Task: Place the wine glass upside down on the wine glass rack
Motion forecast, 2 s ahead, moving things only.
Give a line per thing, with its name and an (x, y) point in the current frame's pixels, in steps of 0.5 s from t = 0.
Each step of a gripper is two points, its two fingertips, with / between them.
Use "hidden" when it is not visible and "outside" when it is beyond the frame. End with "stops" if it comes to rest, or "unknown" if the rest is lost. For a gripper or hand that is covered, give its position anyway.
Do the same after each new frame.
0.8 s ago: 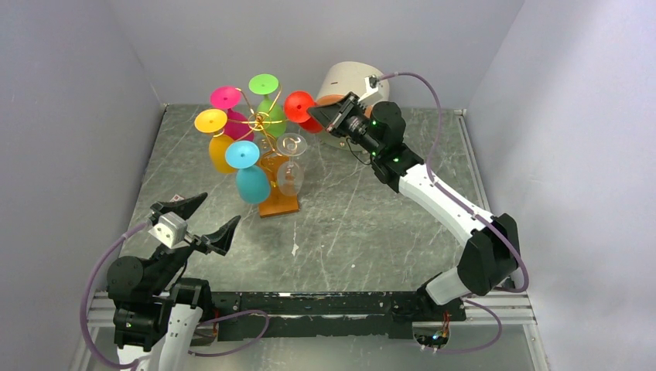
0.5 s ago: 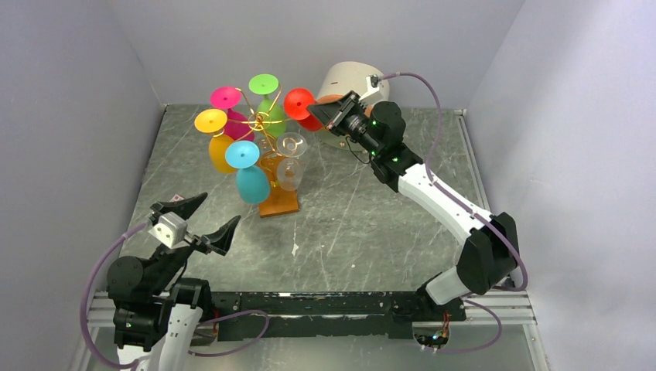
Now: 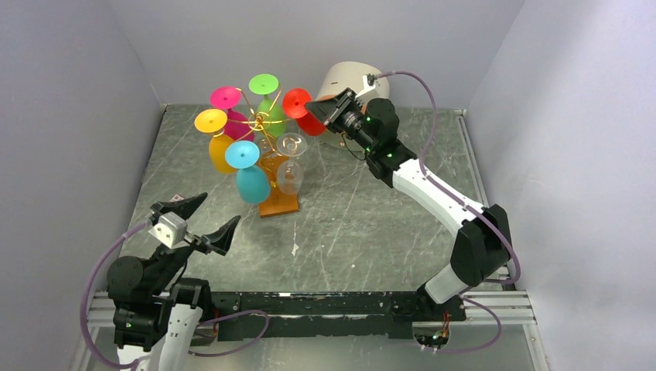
red wine glass: (304, 113) (304, 123) (299, 125) stops
robot's left gripper: (207, 193)/(238, 213) (206, 193)/(238, 213) (201, 192)/(234, 210) (172, 185)/(209, 192) (163, 181)/(200, 183)
robot's right gripper: (307, 104)/(308, 105) (305, 103)/(308, 105) (310, 102)/(317, 106) (337, 123)/(360, 122) (372, 164)/(400, 161)

